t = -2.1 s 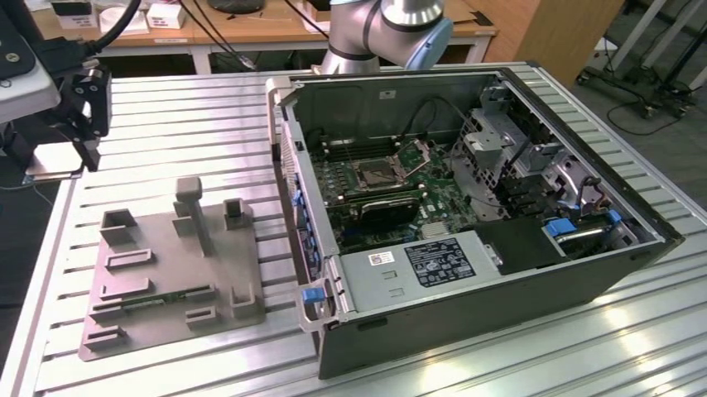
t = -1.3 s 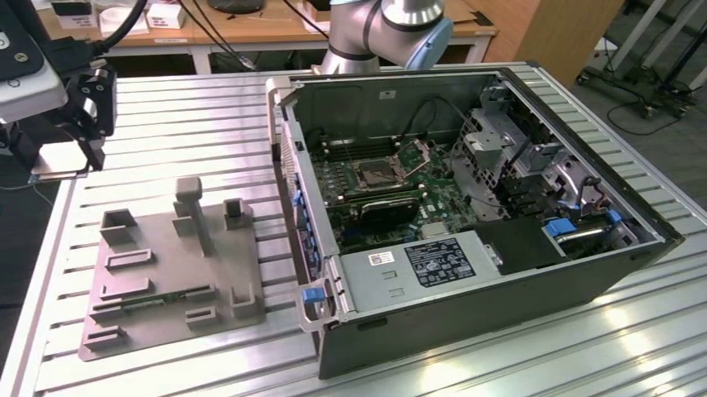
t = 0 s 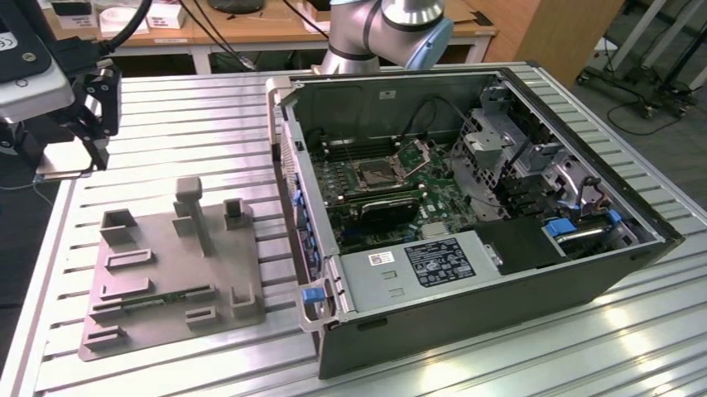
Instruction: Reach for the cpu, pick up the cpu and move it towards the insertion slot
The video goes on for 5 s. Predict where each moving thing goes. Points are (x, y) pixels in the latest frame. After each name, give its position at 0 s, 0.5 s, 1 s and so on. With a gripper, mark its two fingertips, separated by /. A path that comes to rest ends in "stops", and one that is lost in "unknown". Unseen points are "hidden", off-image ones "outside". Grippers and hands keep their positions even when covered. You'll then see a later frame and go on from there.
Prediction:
square silver CPU chip: (65, 160) (68, 160) (71, 160) (77, 159) (82, 158) (87, 158) (90, 158) (93, 157) (96, 157) (100, 157) (105, 156)
gripper: (103, 159)/(50, 163) (105, 159)/(52, 163) (109, 159)/(55, 163) (114, 158)/(61, 162) (118, 158)/(65, 162) (123, 158)/(71, 161) (127, 157)/(75, 161) (131, 157)/(79, 161) (132, 157)/(80, 160) (135, 157)/(84, 160) (140, 156)/(89, 160)

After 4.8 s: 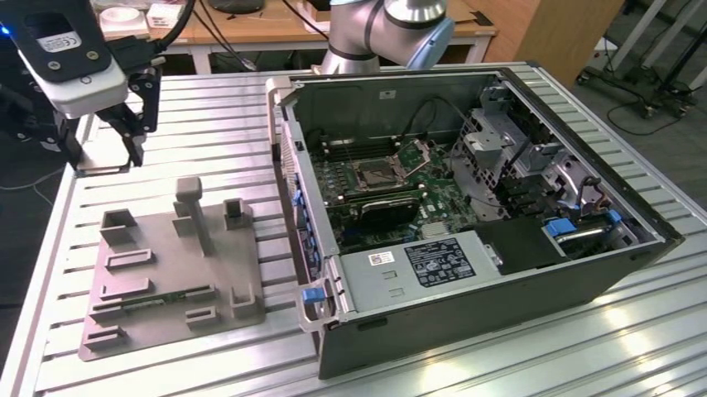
square silver CPU chip: (103, 157) (109, 156) (114, 155) (117, 155) (120, 155) (123, 154) (126, 154) (129, 154) (133, 153) (136, 153) (139, 153)
gripper: (138, 156)/(87, 160) (144, 156)/(93, 159) (149, 155)/(98, 159) (152, 155)/(102, 159) (156, 155)/(106, 158) (158, 155)/(108, 158) (161, 154)/(111, 158) (165, 154)/(115, 157) (167, 154)/(118, 157) (170, 153)/(121, 157) (173, 153)/(124, 157)

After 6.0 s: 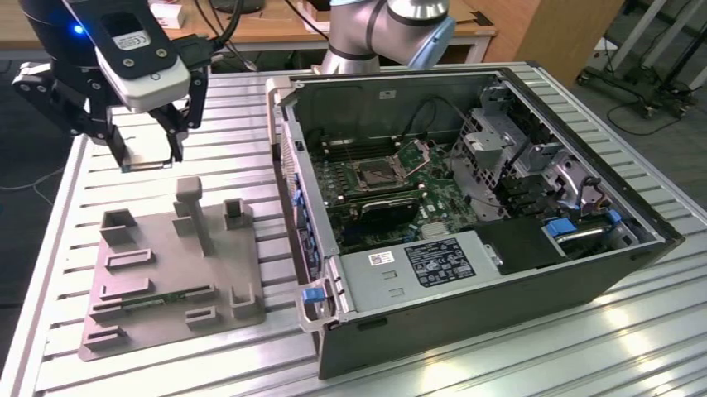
square silver CPU chip: (146, 152) (150, 152) (154, 152) (157, 151) (160, 151) (167, 150) (175, 150) (183, 149) (191, 148) stops
gripper: (179, 153)/(131, 156) (183, 152)/(135, 156) (186, 152)/(138, 155) (190, 152)/(142, 155) (192, 151)/(145, 155) (195, 151)/(148, 154) (197, 151)/(150, 154) (200, 151)/(153, 154) (202, 151)/(156, 154) (224, 149)/(178, 152) (226, 148)/(180, 152)

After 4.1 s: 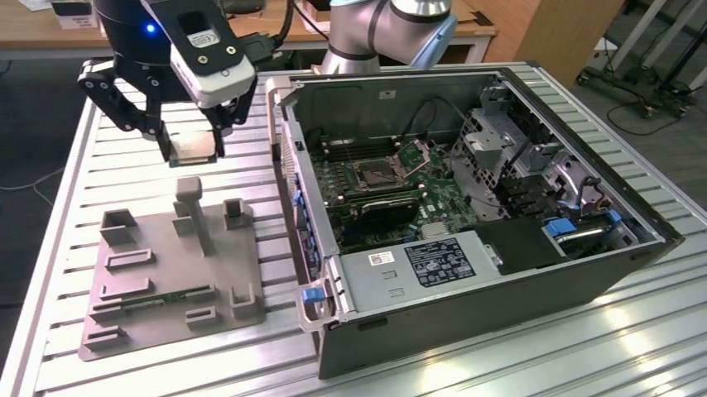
square silver CPU chip: (192, 148) (195, 148) (196, 148) (199, 147) (202, 147) (204, 147) (206, 147) (208, 147) stops
gripper: (203, 151)/(156, 154) (224, 149)/(179, 152) (226, 148)/(181, 152) (228, 148)/(183, 151) (230, 148)/(185, 151) (232, 148)/(187, 151) (234, 148)/(190, 151) (236, 148)/(191, 151) stops

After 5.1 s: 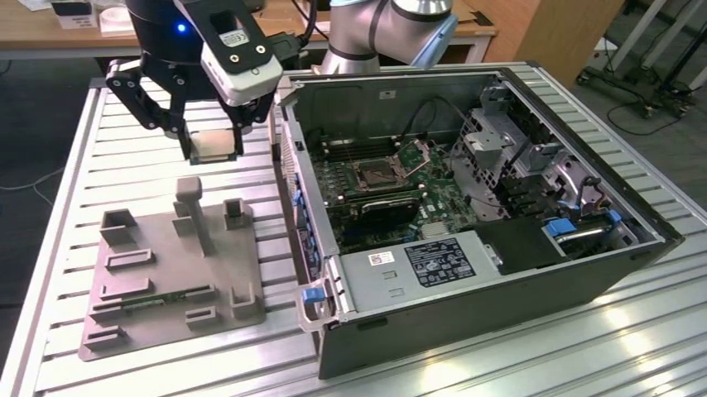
square silver CPU chip: (212, 146) (214, 146) (216, 146) (217, 146) (220, 144) (226, 144) (237, 143) (241, 143) (244, 143) (247, 143) (250, 142)
gripper: (241, 147)/(197, 150) (242, 147)/(198, 150) (243, 147)/(199, 150) (245, 147)/(201, 150) (247, 147)/(203, 150) (250, 146)/(206, 149) (252, 146)/(209, 149) (267, 145)/(225, 148) (270, 145)/(228, 147) (273, 144)/(231, 147) (276, 144)/(234, 147)

